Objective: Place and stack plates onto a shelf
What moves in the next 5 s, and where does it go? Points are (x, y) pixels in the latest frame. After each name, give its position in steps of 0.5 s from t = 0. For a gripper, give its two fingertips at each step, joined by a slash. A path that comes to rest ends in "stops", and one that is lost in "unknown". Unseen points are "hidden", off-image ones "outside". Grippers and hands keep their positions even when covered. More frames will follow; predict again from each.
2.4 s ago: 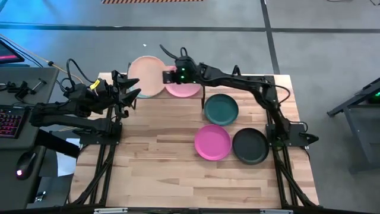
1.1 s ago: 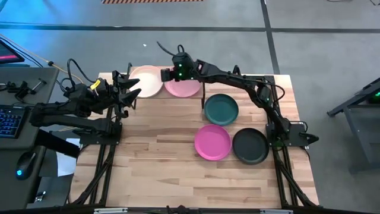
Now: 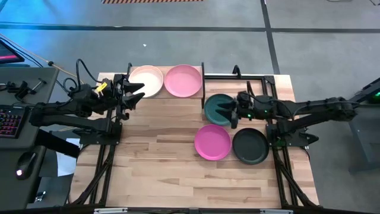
magenta plate: (213, 142) (213, 142) (213, 142) (211, 144) (211, 146) (213, 155) (204, 154) (184, 111) (181, 78) (182, 81) (181, 82)
robot's right gripper: (216, 110)/(218, 105) (218, 114)/(220, 110) (227, 138)/(231, 134) (223, 138)/(227, 135) (224, 137)/(224, 136) (223, 140)/(223, 140) (213, 150)/(213, 150) (197, 91)/(197, 91) (198, 77)/(198, 77) (199, 76)/(199, 76) (194, 73)/(199, 72)

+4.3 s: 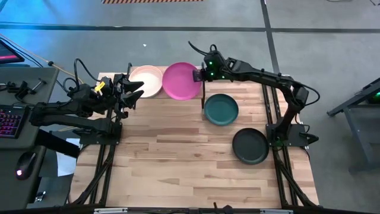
black plate: (251, 146) (251, 146) (251, 146) (251, 146) (251, 146) (251, 146) (251, 146) (251, 146) (248, 146) (243, 148) (237, 149)
robot's right gripper: (198, 76)/(198, 76) (196, 74)/(199, 74) (201, 73)/(207, 70) (217, 98)/(220, 93) (220, 97)/(222, 93) (222, 113)/(223, 109) (250, 159)/(255, 157) (259, 159)/(265, 158) (250, 141)/(251, 141) (232, 145)/(232, 145) (249, 149)/(249, 149)

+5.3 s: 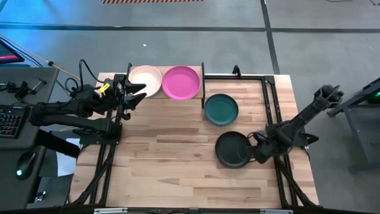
black plate: (233, 150) (231, 149) (229, 149) (220, 151) (214, 152) (212, 151) (200, 137) (182, 102) (178, 79) (179, 80) (181, 82)
robot's right gripper: (255, 154)/(256, 154) (246, 156)/(252, 156) (245, 150)/(245, 150) (237, 149)/(237, 149) (230, 145)/(230, 145) (230, 145)/(230, 145) (215, 139)/(215, 139) (201, 92)/(201, 92) (193, 82)/(193, 82) (196, 79)/(196, 79) (195, 79)/(199, 78)

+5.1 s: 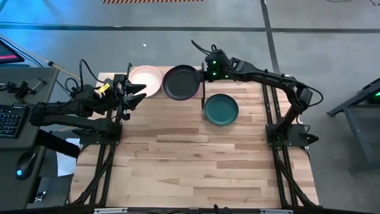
dark teal plate: (221, 109) (221, 109) (221, 109) (221, 109) (221, 109) (221, 109) (226, 110) (222, 106) (204, 95) (186, 84) (180, 80)
robot's right gripper: (195, 78)/(199, 78) (203, 79)/(208, 78) (223, 106)/(226, 104) (221, 106)/(223, 103) (239, 114)/(245, 114) (232, 112)/(237, 113) (235, 112)/(235, 112) (245, 116)/(245, 116) (209, 87)/(209, 87) (192, 74)/(192, 74) (196, 72)/(196, 72)

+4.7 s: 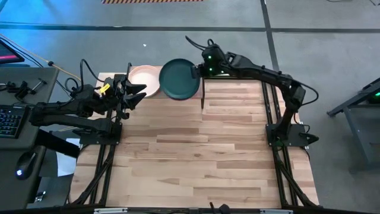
robot's left gripper: (146, 86)/(146, 93) (146, 86)/(146, 93) (146, 87)/(146, 94) (146, 87)/(146, 95) (147, 88)/(147, 95) (148, 89)/(148, 96) (148, 89)/(148, 96) (148, 88)/(148, 96) (149, 96)/(148, 101) (152, 108)/(151, 108) (149, 108)/(149, 108)
robot's right gripper: (195, 73)/(195, 73) (197, 73)/(197, 73) (193, 72)/(199, 71) (207, 90)/(212, 85) (215, 114)/(216, 109) (217, 111)/(217, 104) (217, 111)/(217, 104) stops

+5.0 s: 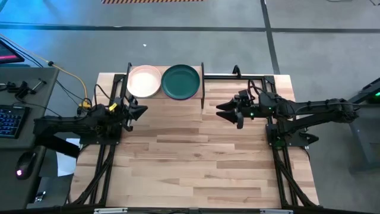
robot's right gripper: (217, 113)/(216, 107) (227, 136)/(227, 132) (233, 129)/(233, 129) (235, 127)/(235, 127) (234, 129)/(234, 129) (235, 131)/(235, 131) stops

